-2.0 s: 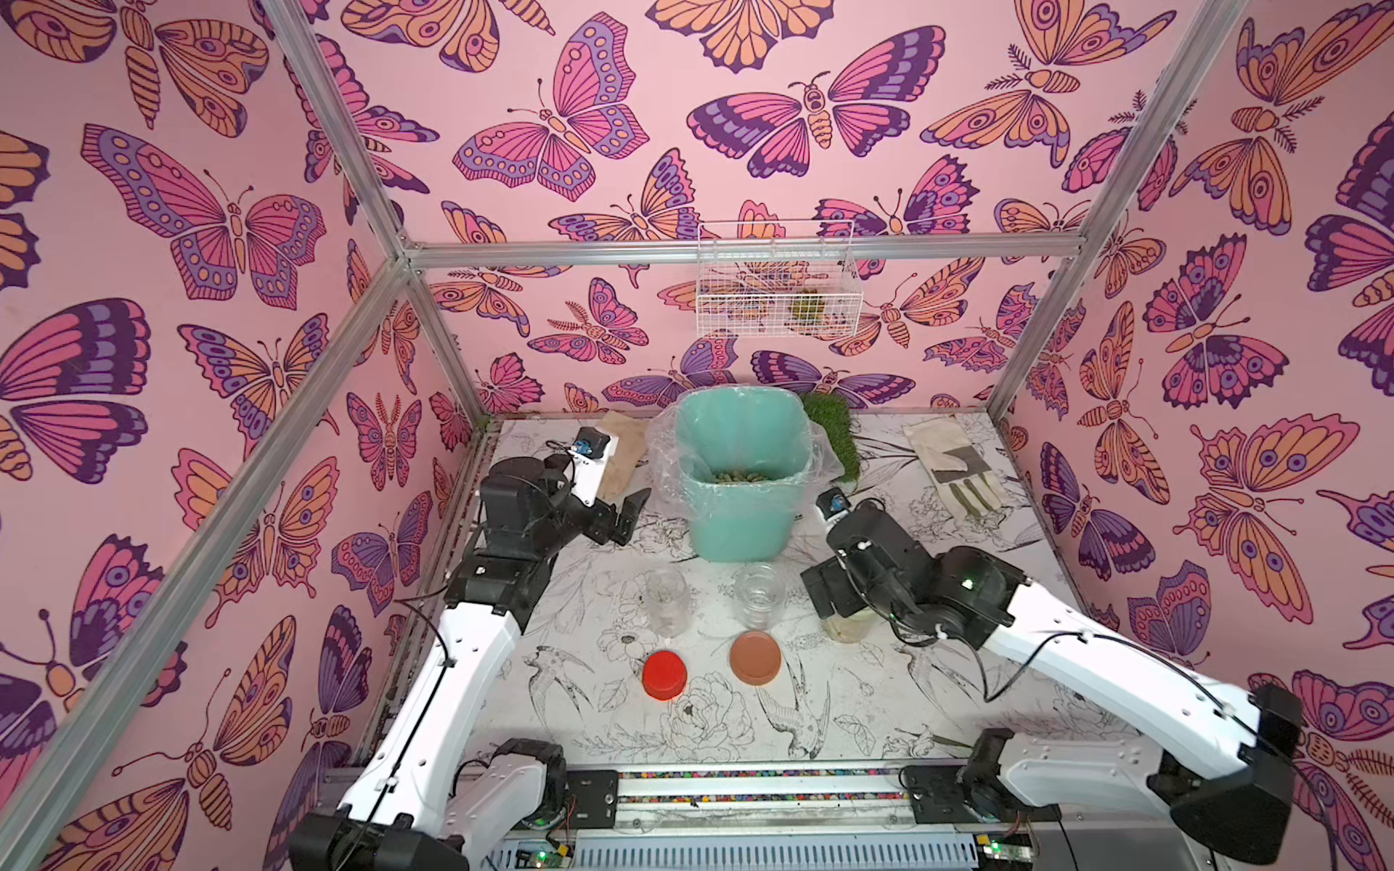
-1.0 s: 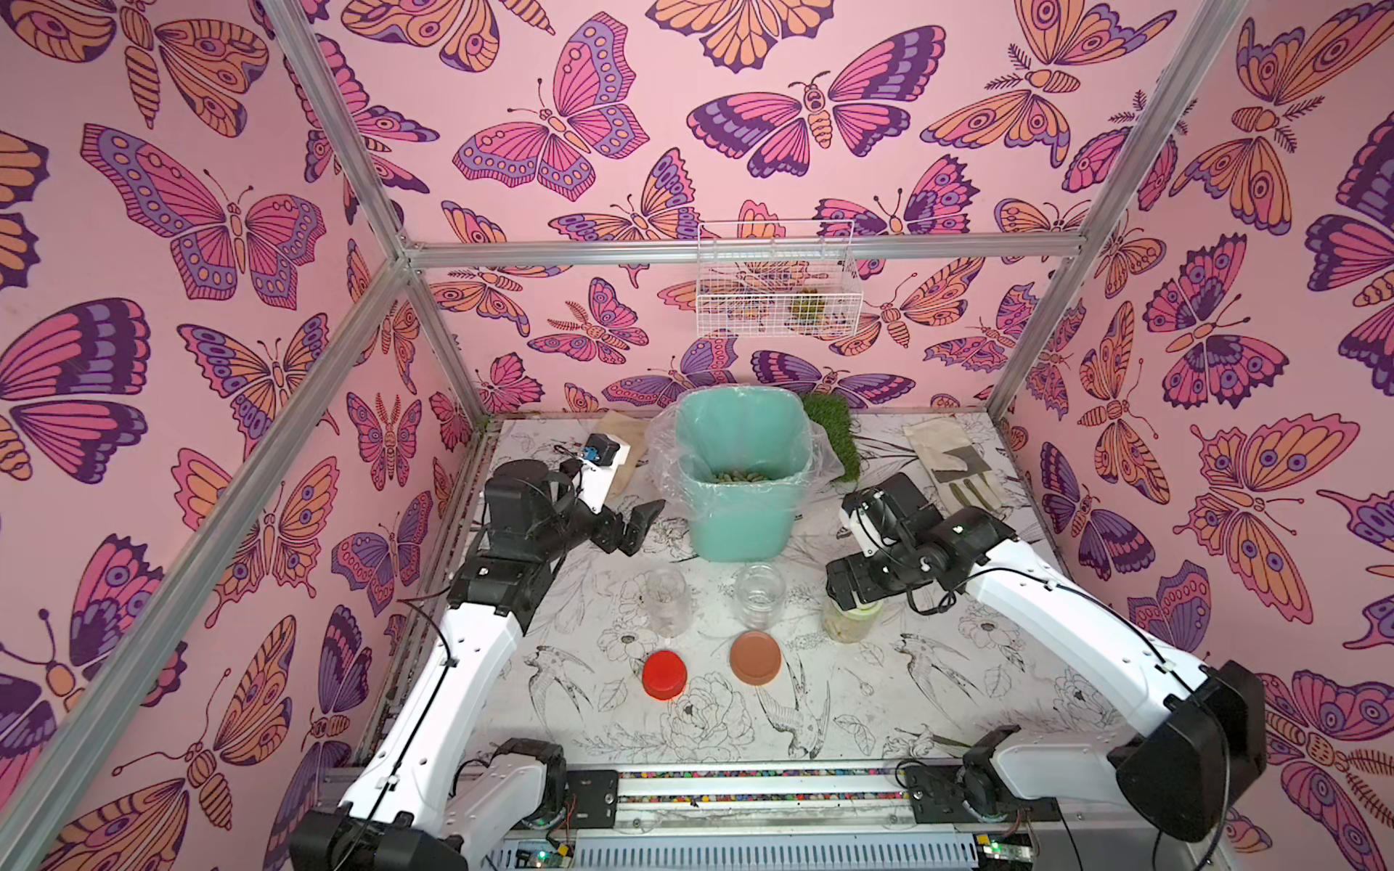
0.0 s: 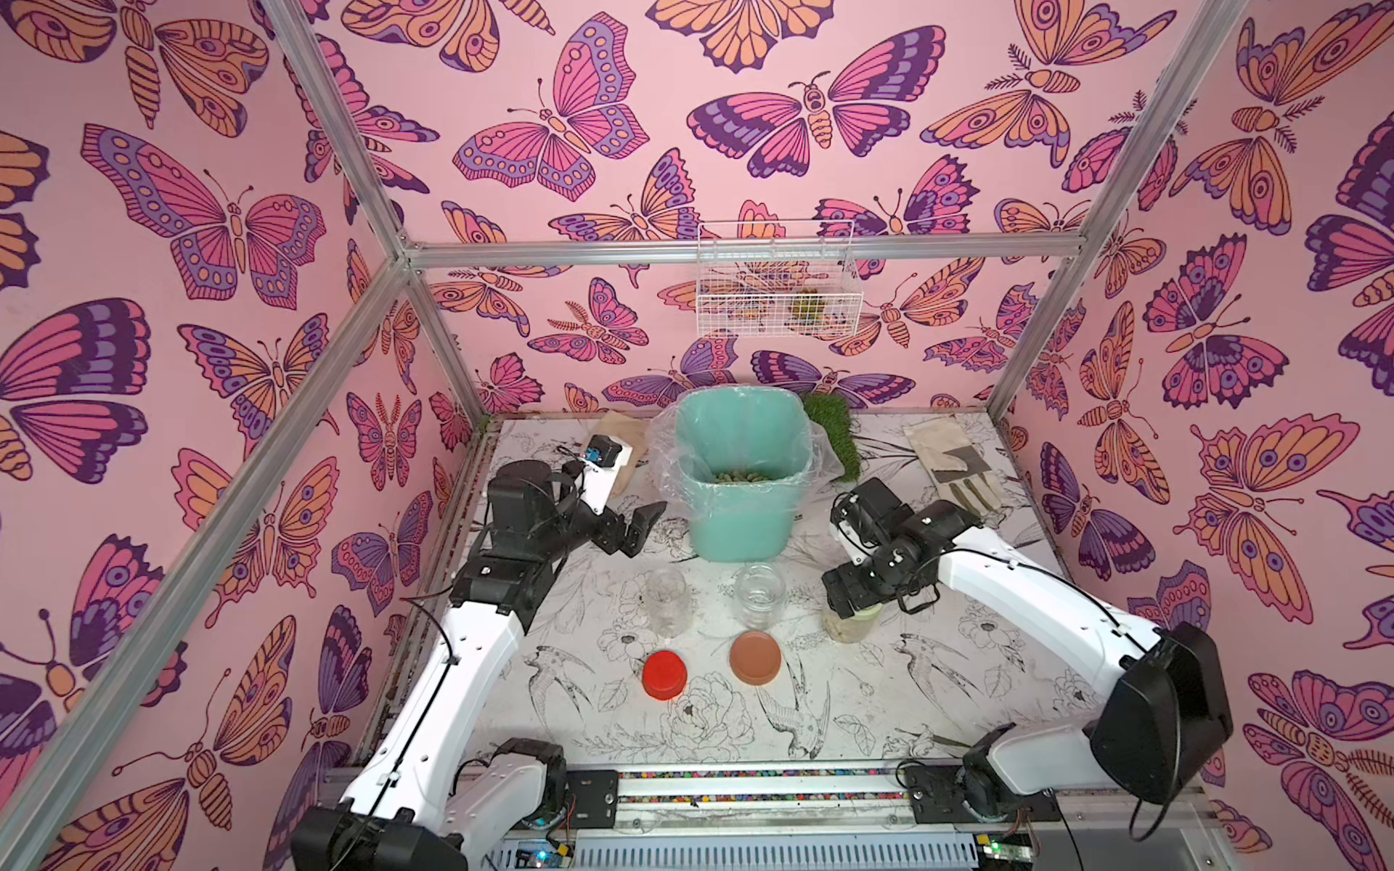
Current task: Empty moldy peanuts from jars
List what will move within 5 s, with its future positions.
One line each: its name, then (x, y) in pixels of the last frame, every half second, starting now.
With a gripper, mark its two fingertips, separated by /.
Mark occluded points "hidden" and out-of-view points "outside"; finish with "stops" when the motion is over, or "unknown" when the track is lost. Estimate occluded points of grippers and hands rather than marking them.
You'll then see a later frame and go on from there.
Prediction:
peanut jar with green lid: (847, 608) (847, 608) (842, 594) (830, 562) (797, 516) (780, 496) (764, 505) (751, 512) stops
robot's left gripper: (615, 470)/(664, 505) (615, 470)/(664, 505) (622, 473)/(668, 509) (662, 477)/(699, 526) (706, 492)/(734, 552) (718, 492)/(745, 553) (723, 487)/(751, 548) (731, 487)/(759, 547) (732, 487)/(759, 545) (736, 496)/(759, 546) (735, 501)/(757, 551)
robot's right gripper: (830, 606)/(879, 587) (831, 612)/(877, 594) (828, 604)/(871, 589) (829, 557)/(865, 550) (809, 514)/(833, 509) (796, 492)/(812, 491) (780, 498)/(793, 498) (764, 504)/(778, 504) (757, 507)/(772, 505) stops

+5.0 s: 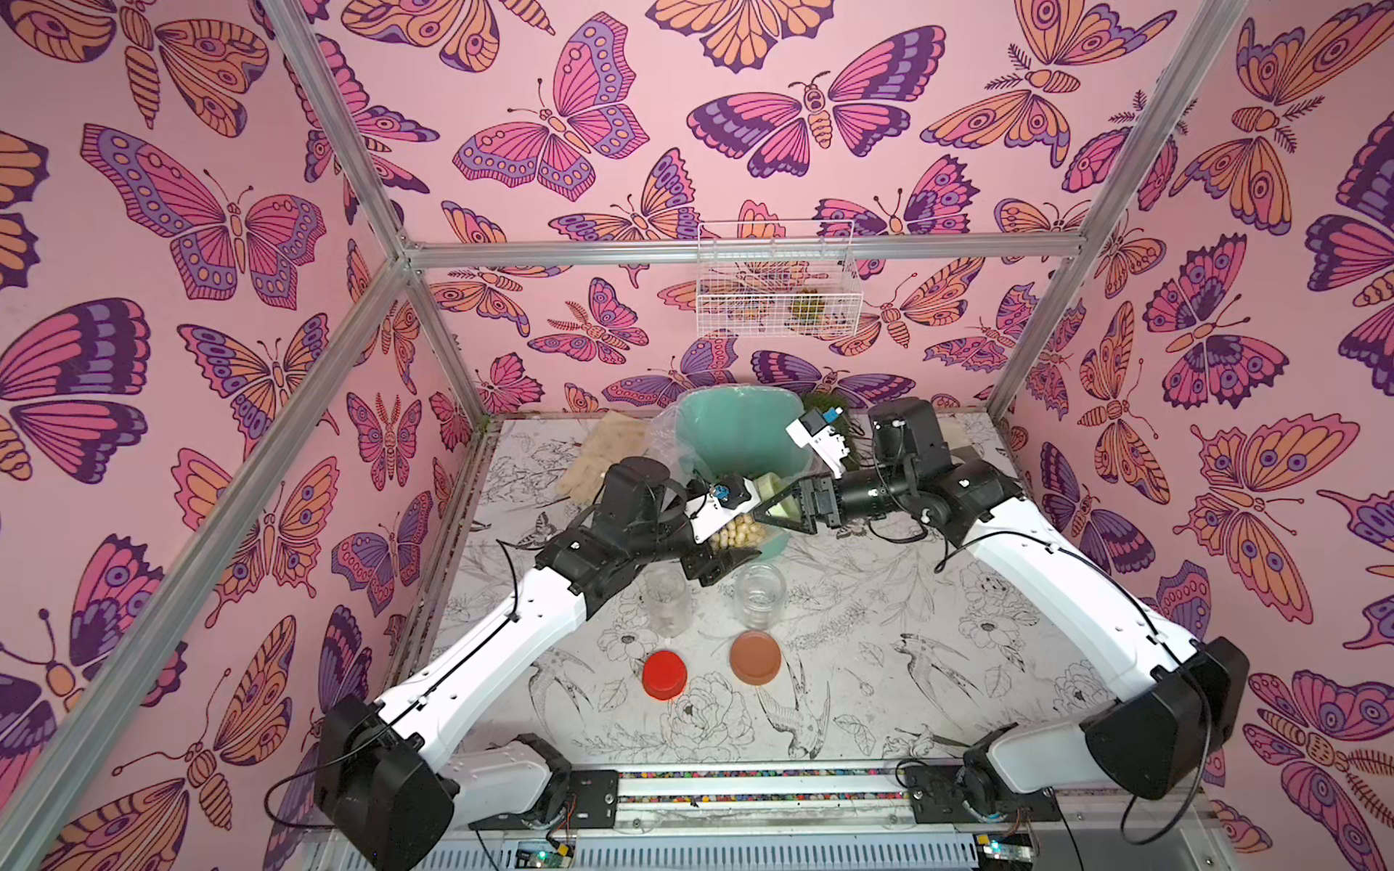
robot's right gripper: (756, 514)/(776, 507) (761, 512)/(781, 506) (760, 502)/(780, 496) (757, 505)/(779, 497) (761, 514)/(778, 503) (772, 533)/(776, 494) (774, 530)/(779, 480) (770, 495)/(793, 478) (757, 489)/(786, 500) (748, 503)/(775, 511) (753, 516)/(772, 506)

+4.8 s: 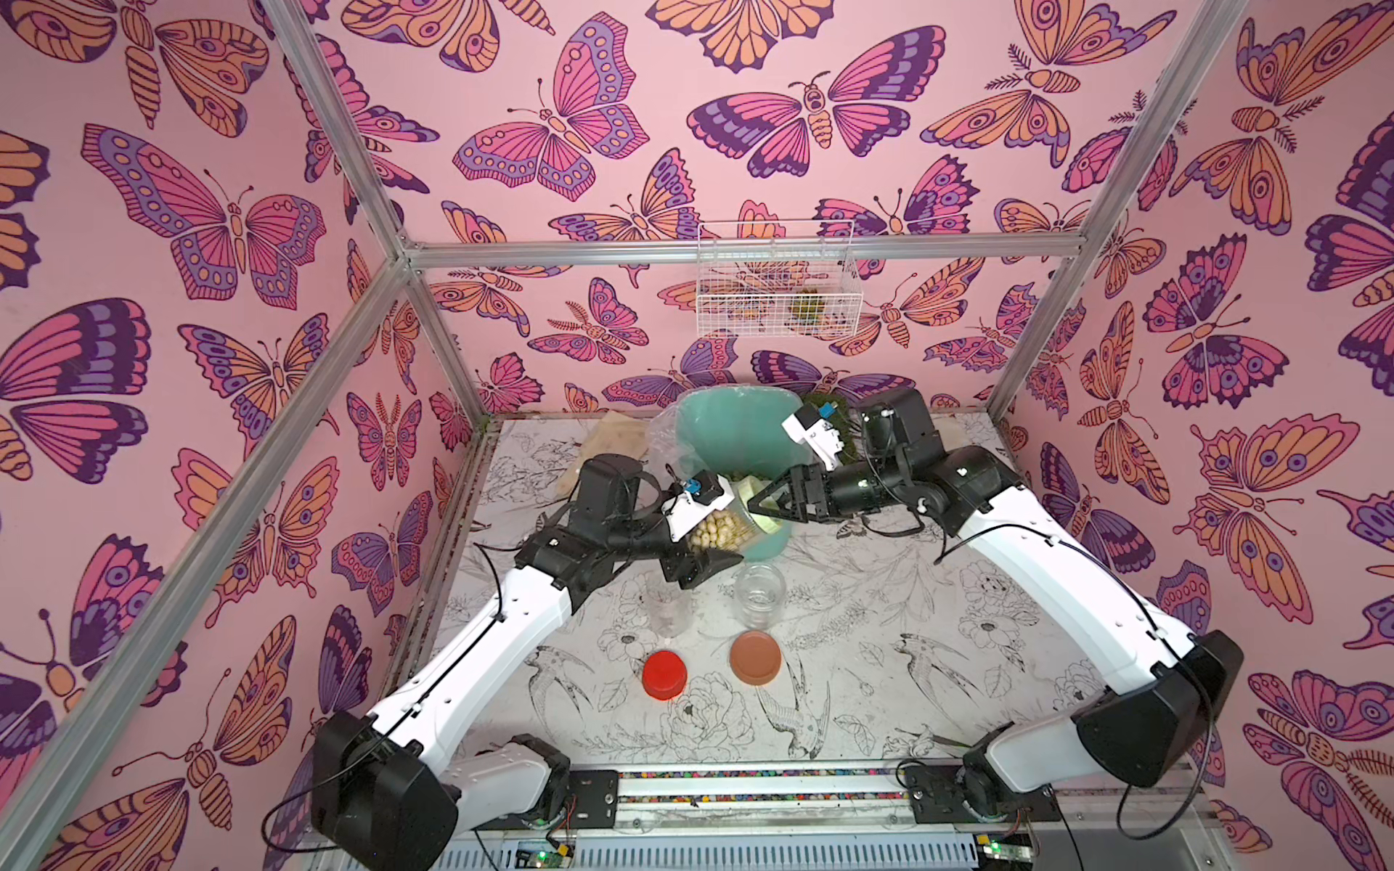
robot's right gripper: (750, 506)/(773, 508) (762, 530)/(770, 501) (766, 540)/(765, 493) (773, 493)/(790, 461) (775, 473)/(812, 485) (753, 490)/(792, 507) (736, 495)/(774, 512) (738, 499)/(769, 511) (748, 520)/(764, 501) (747, 536)/(755, 495) (754, 509)/(771, 480)

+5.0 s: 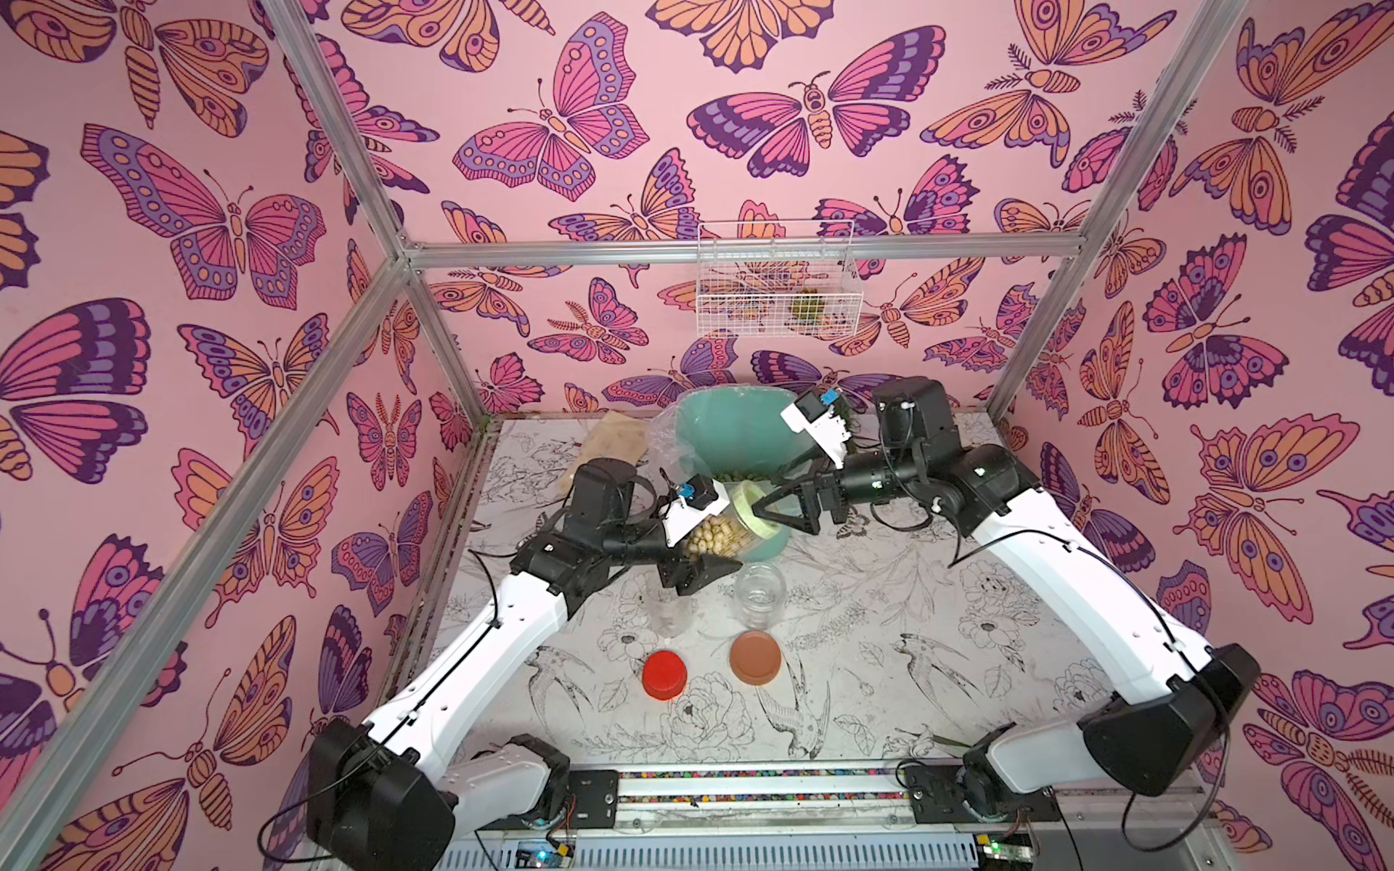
robot's right gripper: (754, 509)/(771, 480) (759, 483)/(794, 493) (738, 485)/(772, 503) (730, 495)/(766, 510) (735, 497)/(764, 504) (746, 514)/(763, 493) (748, 523)/(757, 482) (768, 501)/(783, 468) (774, 467)/(801, 480) (749, 489)/(780, 506) (735, 491)/(766, 506)

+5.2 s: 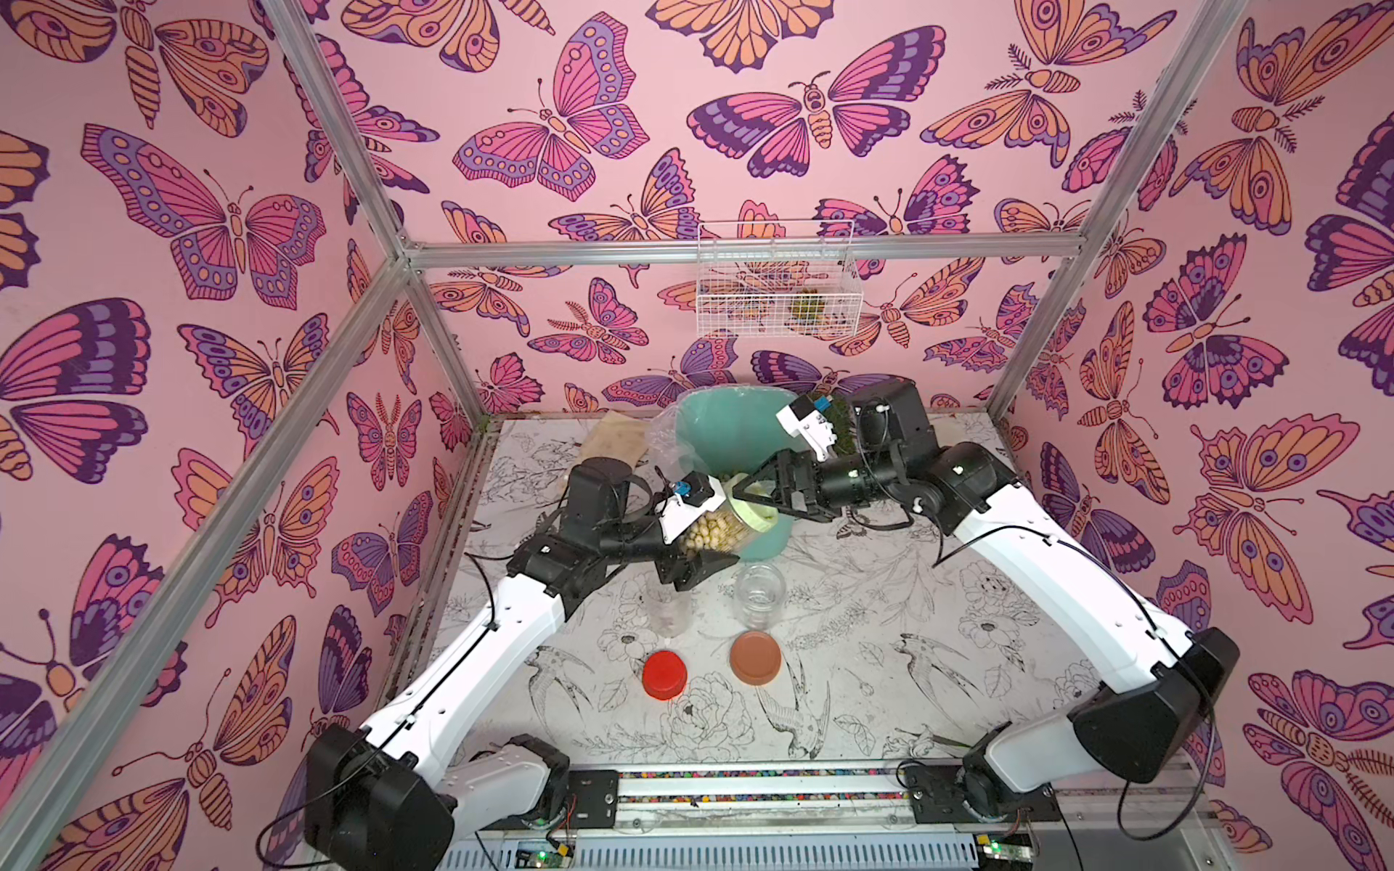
robot's right gripper: (734, 492)/(764, 504) (738, 493)/(770, 497) (734, 499)/(767, 500) (744, 511)/(765, 497) (756, 531)/(763, 492) (755, 522)/(767, 478) (763, 480)/(792, 479) (743, 499)/(774, 514) (734, 489)/(765, 505) stops

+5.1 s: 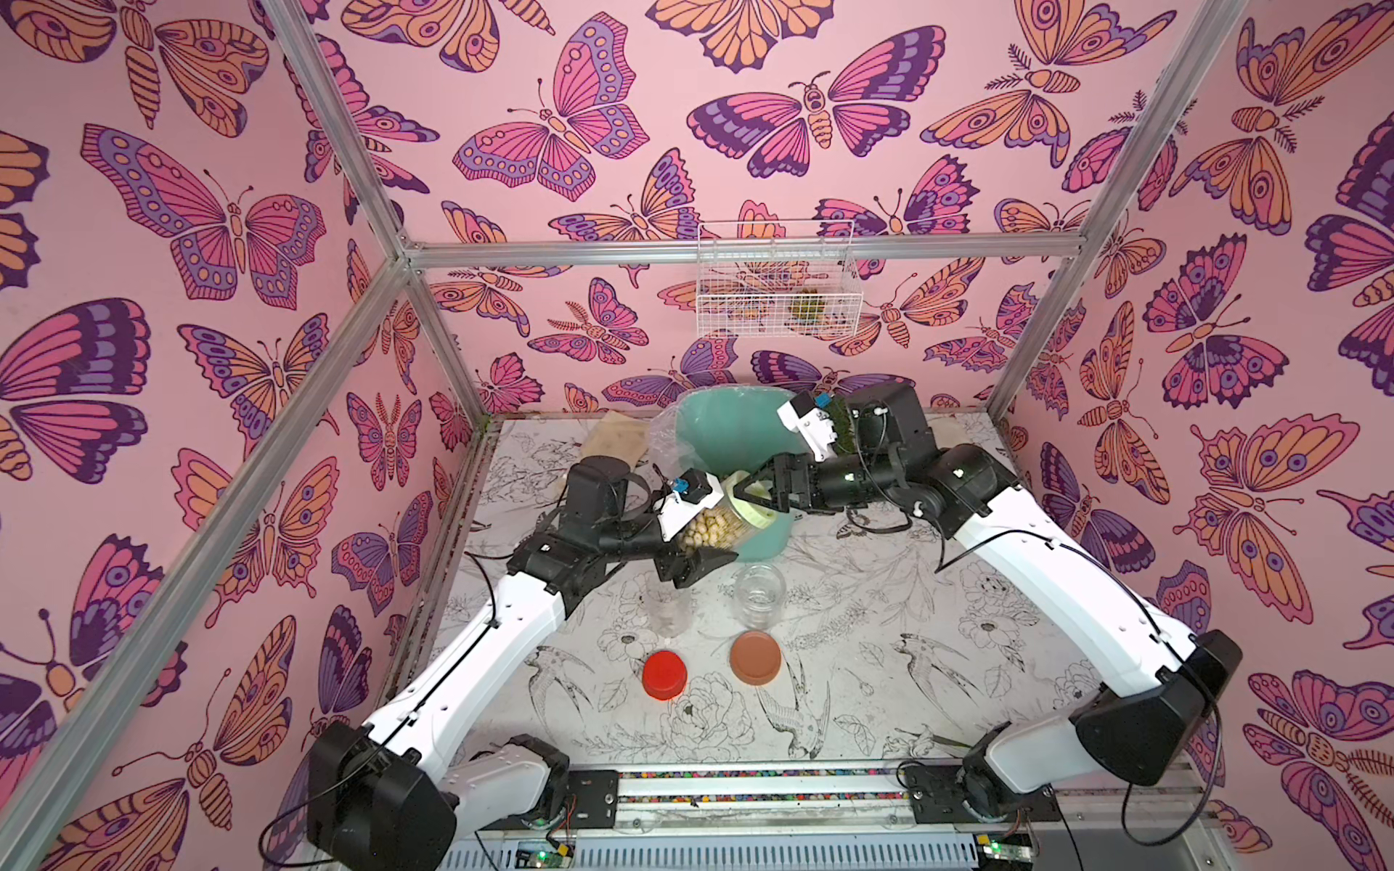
robot's right gripper: (735, 491)/(768, 496) (729, 491)/(762, 495) (733, 496)/(761, 492) (747, 520)/(755, 488) (752, 532)/(753, 480) (760, 494)/(770, 459) (764, 479)/(790, 491) (750, 487)/(779, 508) (731, 490)/(760, 509) stops

